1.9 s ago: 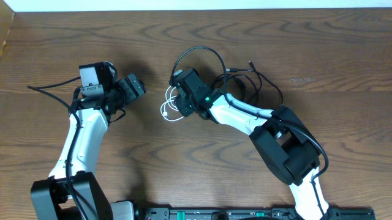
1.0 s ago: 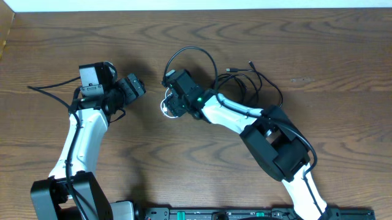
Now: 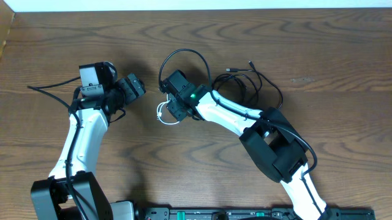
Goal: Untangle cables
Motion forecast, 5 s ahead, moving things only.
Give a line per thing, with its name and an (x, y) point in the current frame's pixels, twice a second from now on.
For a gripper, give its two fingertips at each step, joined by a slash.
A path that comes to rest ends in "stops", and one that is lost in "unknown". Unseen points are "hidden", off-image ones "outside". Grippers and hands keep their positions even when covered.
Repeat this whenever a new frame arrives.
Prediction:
white cable: (173, 106) (171, 105) (168, 83) (209, 63) (293, 66) (350, 78) (367, 90) (361, 93) stops
robot's right gripper: (174, 109)/(180, 103) (178, 105)/(178, 105) (171, 87)/(171, 87) (217, 54)/(217, 54) (300, 55)/(300, 55) (363, 74)/(363, 74) (375, 78)/(375, 78) (359, 71)/(383, 85) (329, 64)/(354, 78) (280, 64)/(303, 75) (262, 67)/(287, 74)

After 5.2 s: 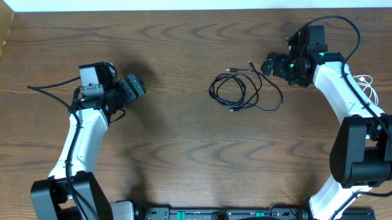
loosely looped black cable: (244, 90) (244, 90) (244, 90) (244, 90) (244, 90) (244, 90) (244, 90) (244, 90) (244, 90) (242, 92) (235, 95)
coiled black cable: (236, 89) (236, 89) (236, 89) (236, 89) (236, 89) (236, 89) (236, 89) (236, 89) (236, 89) (233, 91) (225, 94)
robot's right gripper: (262, 67)/(287, 74) (260, 68)/(285, 75) (245, 71)/(270, 75) (241, 73)/(266, 77) (240, 76)/(244, 76) (225, 84)/(236, 84) (209, 95)/(211, 95) (207, 90)/(217, 88) (204, 82)/(218, 77) (210, 93)/(213, 92) (198, 101)/(203, 99)

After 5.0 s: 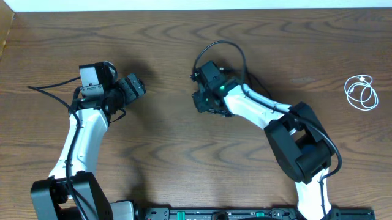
loosely looped black cable: (235, 95) (229, 96) (227, 97) (227, 97) (227, 97) (228, 97) (228, 97) (226, 92) (226, 88) (227, 89) (230, 88)
coiled black cable: (225, 94) (219, 95) (217, 96) (217, 96) (217, 96) (219, 96) (220, 97) (219, 90) (219, 84) (221, 85) (224, 84)
robot's right gripper: (198, 101)/(203, 99) (186, 98)/(187, 98) (201, 89)/(207, 87) (210, 93)/(210, 93) (220, 90)/(225, 89) (237, 104)/(244, 103) (241, 100)/(241, 100) (228, 68)/(228, 68) (216, 60)/(225, 54) (238, 74)/(249, 68) (261, 80)/(272, 78)

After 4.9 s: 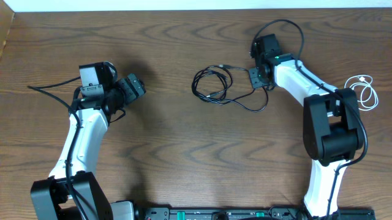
loosely looped black cable: (229, 89) (232, 87) (232, 87) (232, 87) (232, 87) (232, 88) (232, 88) (233, 84) (234, 82) (235, 82) (236, 80)
coiled black cable: (224, 84) (227, 84) (227, 84) (227, 84) (227, 84) (226, 84) (226, 86) (227, 80) (229, 77) (231, 77) (231, 74)
robot's right gripper: (257, 80)/(268, 77) (268, 80)/(277, 80) (250, 73)/(262, 73) (230, 86)/(238, 85) (229, 83)/(236, 84) (231, 80)/(236, 81) (230, 82)/(231, 83) (233, 65)/(233, 65) (230, 54)/(230, 54) (246, 56)/(246, 56) (242, 44)/(244, 43)

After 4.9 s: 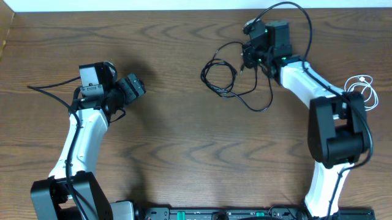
loosely looped black cable: (236, 79) (236, 80) (236, 80) (236, 81) (236, 81) (236, 81) (236, 81) (233, 83) (231, 86) (228, 88) (225, 89)
coiled black cable: (232, 74) (231, 75) (231, 76) (230, 76) (230, 76) (230, 76) (230, 76) (227, 78) (224, 79) (220, 80) (216, 81)
robot's left gripper: (120, 95)/(142, 82) (120, 96)/(142, 82) (120, 95)/(142, 82) (120, 95)/(142, 82) (120, 95)/(142, 82) (120, 95)/(142, 82) (120, 95)/(142, 82) (120, 95)/(142, 82) (120, 95)/(142, 82) (136, 88)/(153, 73) (157, 69)/(164, 54)
robot's right gripper: (243, 45)/(243, 45) (236, 41)/(251, 35) (206, 74)/(215, 69) (197, 86)/(203, 82) (200, 72)/(202, 71) (205, 81)/(209, 78) (205, 83)/(211, 80) (205, 85)/(205, 85) (204, 74)/(204, 74) (205, 77)/(205, 77) (203, 78)/(203, 78)

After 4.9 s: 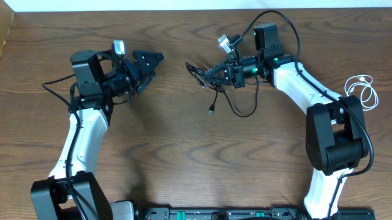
loosely looped black cable: (225, 89) (223, 91) (219, 95) (215, 99) (215, 91) (209, 81) (201, 74) (195, 75) (196, 82) (156, 109) (166, 114)
coiled black cable: (217, 80) (215, 84) (213, 89) (213, 93) (211, 88) (216, 83) (227, 82) (242, 77) (278, 76) stops
robot's left gripper: (154, 69)/(162, 55) (181, 77)/(187, 62) (181, 75)/(181, 75) (177, 80)/(178, 80) (181, 68)/(181, 67) (185, 60)/(185, 60) (154, 56)/(154, 56) (147, 57)/(147, 57) (132, 58)/(132, 57) (120, 65)/(120, 64) (145, 88)/(146, 87)
robot's right gripper: (205, 78)/(205, 78) (196, 84)/(196, 84) (196, 83)/(196, 83) (202, 77)/(206, 74) (200, 79)/(210, 75) (210, 81)/(231, 75) (236, 75)/(260, 71) (253, 73)/(280, 73) (292, 75)/(320, 80) (281, 72)/(306, 79) (241, 74)/(265, 76)

